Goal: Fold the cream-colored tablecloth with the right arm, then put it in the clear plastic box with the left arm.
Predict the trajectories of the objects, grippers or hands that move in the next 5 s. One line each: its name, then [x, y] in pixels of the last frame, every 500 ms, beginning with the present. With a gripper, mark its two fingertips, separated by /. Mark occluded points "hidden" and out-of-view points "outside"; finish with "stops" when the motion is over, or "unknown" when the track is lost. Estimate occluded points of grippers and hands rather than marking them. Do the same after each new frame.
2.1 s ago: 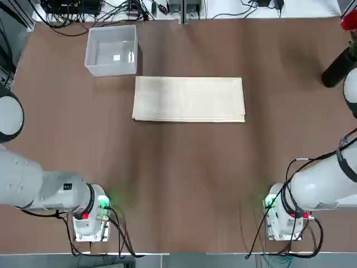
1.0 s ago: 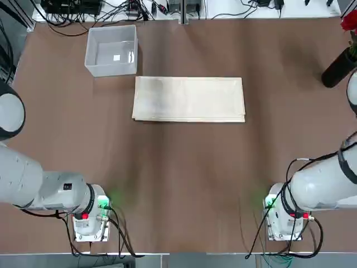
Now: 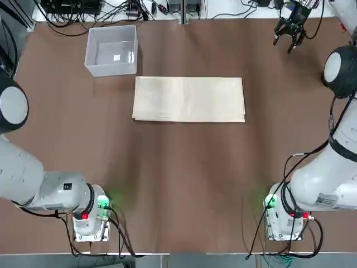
right gripper: [274, 45]/[288, 53] [272, 49]/[286, 58] [268, 55]/[281, 64] [266, 57]/[279, 65] [258, 68]/[271, 77] [249, 77]/[261, 86] [245, 81]/[257, 90] [241, 85]/[254, 93] [238, 89]/[250, 97] [237, 92]/[249, 99] [235, 93]/[247, 100]

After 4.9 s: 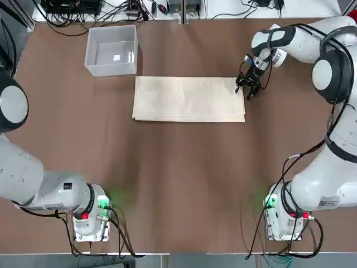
cream-colored tablecloth: [189, 99] [189, 99] [189, 99] [189, 99] [189, 99] [189, 99] [187, 99] [186, 99] [189, 99] [194, 97] [197, 95]
right gripper: [235, 93]/[248, 100] [235, 93]/[246, 100] [234, 94]/[245, 100] [235, 96]/[244, 99] [236, 98]/[242, 99] [236, 98]/[239, 99] [234, 98]/[237, 98] [233, 98]/[236, 98] [236, 94]/[239, 95] [240, 88]/[242, 88] [241, 80]/[243, 80]

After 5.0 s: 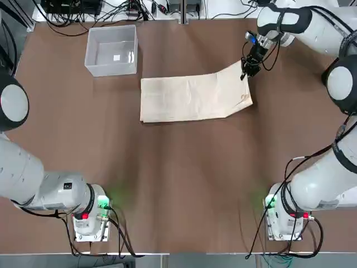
cream-colored tablecloth: [197, 95] [197, 94] [199, 92] [197, 92] [195, 92] [191, 92] [187, 93] [182, 95] [178, 95] [175, 96] [174, 97]
right gripper: [241, 80]/[243, 80] [240, 75]/[242, 75] [240, 69]/[243, 69] [234, 65]/[237, 65] [228, 63]/[231, 63] [221, 63]/[223, 63] [212, 62]/[214, 63] [203, 61]/[206, 62] [196, 59]/[199, 60] [188, 61]/[190, 62] [183, 65]/[185, 66]

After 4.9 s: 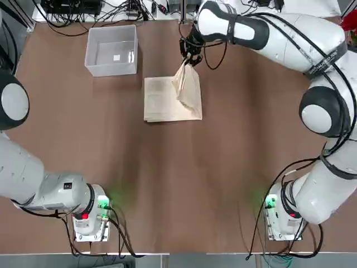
right gripper: [184, 65]/[186, 65] [181, 68]/[183, 69] [178, 73]/[180, 73] [175, 75]/[177, 75] [174, 75]/[176, 76] [172, 76]/[175, 77] [171, 78]/[174, 79] [170, 80]/[173, 82] [167, 79]/[175, 85] [181, 64]/[191, 70] [199, 46]/[209, 51]

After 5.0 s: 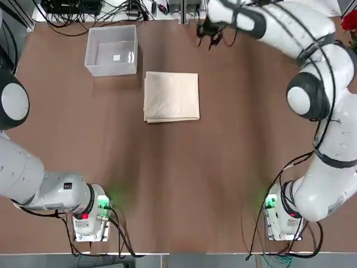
cream-colored tablecloth: [172, 97] [172, 97] [172, 97] [172, 97] [172, 97] [172, 97] [172, 97] [172, 97] [172, 97] [172, 97] [160, 100]
left gripper: outside outside [77, 21]/[94, 17] [96, 45]/[112, 42] [115, 69]/[129, 66] [131, 89]/[144, 86] [136, 90]/[148, 86] [141, 91]/[152, 87] [146, 90]/[153, 88] [149, 89]/[151, 88] [139, 84]/[142, 83]
right gripper: [199, 46]/[209, 51] [239, 20]/[250, 24] [282, 1]/[300, 4] [291, 3]/[310, 5] [300, 5]/[320, 6] [307, 6]/[328, 7] stops

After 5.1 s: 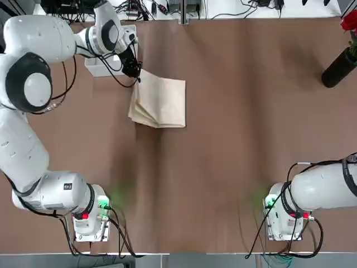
cream-colored tablecloth: [157, 101] [151, 104] [158, 114] [161, 118] [165, 123] [168, 128] [170, 131] stops
left gripper: [137, 83]/[140, 82] [142, 78]/[144, 77] [157, 89]/[159, 89] [169, 102]/[171, 102] [175, 115]/[177, 115] [180, 124]/[184, 125] [183, 127]/[192, 128] [187, 112]/[203, 111] [187, 108]/[205, 108] [175, 102]/[190, 104] [162, 97]/[175, 100]

